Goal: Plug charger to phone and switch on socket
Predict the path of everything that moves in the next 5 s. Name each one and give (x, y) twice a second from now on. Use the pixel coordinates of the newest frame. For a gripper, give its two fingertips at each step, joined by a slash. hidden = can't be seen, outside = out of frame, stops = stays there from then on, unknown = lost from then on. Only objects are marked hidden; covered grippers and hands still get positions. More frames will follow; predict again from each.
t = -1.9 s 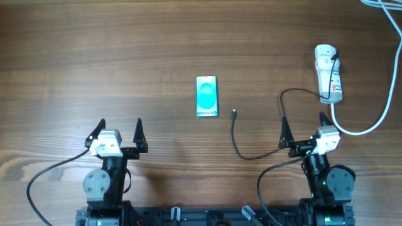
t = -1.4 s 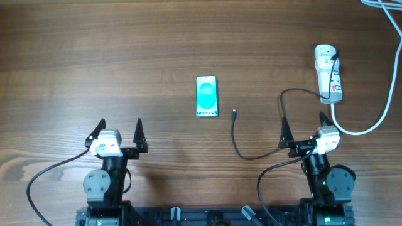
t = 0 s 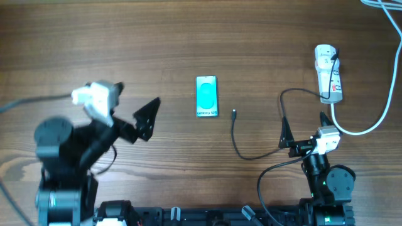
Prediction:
blue-screen Galaxy phone: (207, 96) (207, 96) (207, 96) (207, 96) (207, 96) (207, 96) (207, 96) (206, 96) (206, 97) (209, 104) (211, 83)
robot's left gripper: (124, 83)/(158, 97) (158, 84)/(188, 84) (178, 78)/(209, 77) (185, 89)/(215, 87) (186, 88)/(215, 86) (191, 93)/(218, 92) (192, 96)/(220, 95) (195, 96)/(218, 96) (197, 97)/(216, 97) (202, 103)/(221, 102) (209, 89)/(220, 74)

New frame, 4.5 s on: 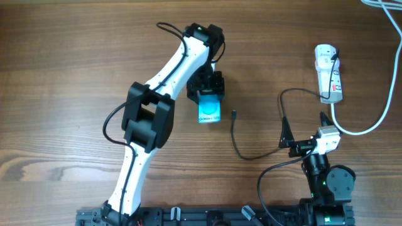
blue-screen Galaxy phone: (209, 104) (211, 83) (209, 63) (209, 58) stops
robot's left gripper: (202, 103)/(221, 102) (209, 89)/(220, 74) (207, 68)/(210, 47) (208, 66)/(210, 45) stops
robot's right gripper: (285, 117)/(320, 113) (285, 117)/(320, 113) (284, 116)/(317, 111) (281, 119)/(307, 109) (268, 95)/(292, 94) (259, 87)/(287, 92) (252, 79)/(288, 82) (278, 62)/(316, 71) stops

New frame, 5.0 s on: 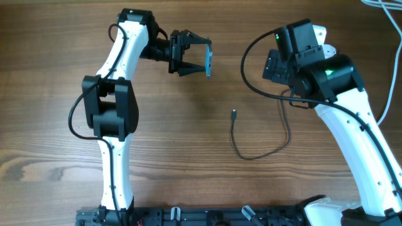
robot's left gripper: (208, 66)/(210, 44) (208, 66)/(210, 44) (208, 66)/(210, 44) (208, 66)/(210, 44) (211, 65)/(213, 44) (212, 66)/(214, 45) (212, 66)/(214, 44) (212, 66)/(214, 44) (212, 66)/(214, 45) (212, 66)/(214, 45) (211, 70)/(215, 38)
robot's right gripper: (276, 63)/(314, 71) (260, 63)/(297, 66) (241, 56)/(275, 56) (199, 69)/(233, 67) (198, 64)/(228, 64) (202, 62)/(223, 62) (205, 61)/(224, 61) (209, 61)/(219, 61) (210, 59)/(217, 59) (213, 59)/(215, 59) (220, 55)/(221, 56)

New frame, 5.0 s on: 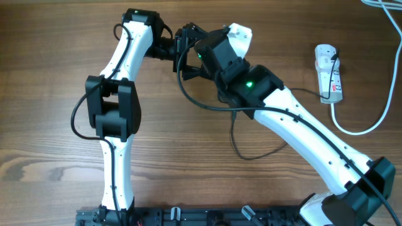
blue-screen Galaxy phone: hidden (209, 55) (210, 55) hidden hidden hidden hidden (211, 55) (211, 54) (208, 49) (201, 43)
robot's left gripper: (211, 70)/(215, 38) (212, 65)/(214, 43) (212, 62)/(214, 45) (213, 62)/(215, 46) (217, 62)/(218, 50) (217, 60)/(218, 50) (217, 59)/(219, 49) (217, 57)/(218, 51) (218, 54)/(218, 54) (208, 48)/(208, 48) (198, 41)/(198, 41)
robot's right gripper: (219, 56)/(220, 56) (220, 51)/(220, 53) (220, 54)/(220, 56) (222, 56)/(223, 58) (220, 59)/(220, 60) (222, 57)/(222, 59) (222, 55)/(223, 56) (222, 56)/(222, 57) (220, 48)/(222, 65) (243, 47)/(277, 62) (237, 85)/(263, 90)

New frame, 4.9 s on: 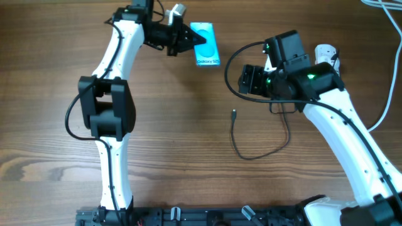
blue-screen Galaxy phone: (205, 44) (180, 37) (177, 40) (177, 40) (177, 40) (177, 40) (187, 27) (216, 36) (225, 40) (225, 39) (222, 36)
black charger cable: (283, 117) (283, 117) (283, 117) (283, 117) (283, 117) (283, 117) (276, 114) (271, 106) (268, 100) stops
robot's left gripper: (203, 42)/(203, 41) (176, 37)/(176, 37) (174, 38)/(175, 38) (174, 39)/(175, 38) (174, 39)/(175, 38) (174, 39)/(175, 38) (185, 27)/(186, 27) (216, 32)/(217, 32) (225, 38)/(225, 38) (227, 38)/(227, 38) (222, 34)/(222, 34)
robot's right gripper: (240, 82)/(266, 86) (226, 107)/(247, 111) (229, 125)/(243, 126) (231, 121)/(239, 122) (232, 121)/(237, 121) (234, 121)/(236, 121) (229, 117)/(230, 117) (223, 101)/(224, 101) (225, 90)/(225, 89) (226, 87)/(227, 87) (223, 89)/(223, 89)

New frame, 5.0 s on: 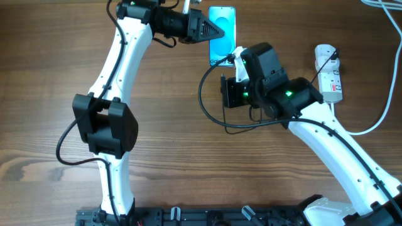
robot's right gripper: (223, 89)/(223, 89) (222, 85)/(223, 85) (222, 84)/(223, 84) (222, 85)/(223, 85) (222, 84)/(222, 84) (222, 83)/(222, 83) (224, 83)/(225, 82) (224, 80)/(225, 80) (221, 76)/(221, 76) (219, 73)/(221, 72) (216, 68)/(244, 63)

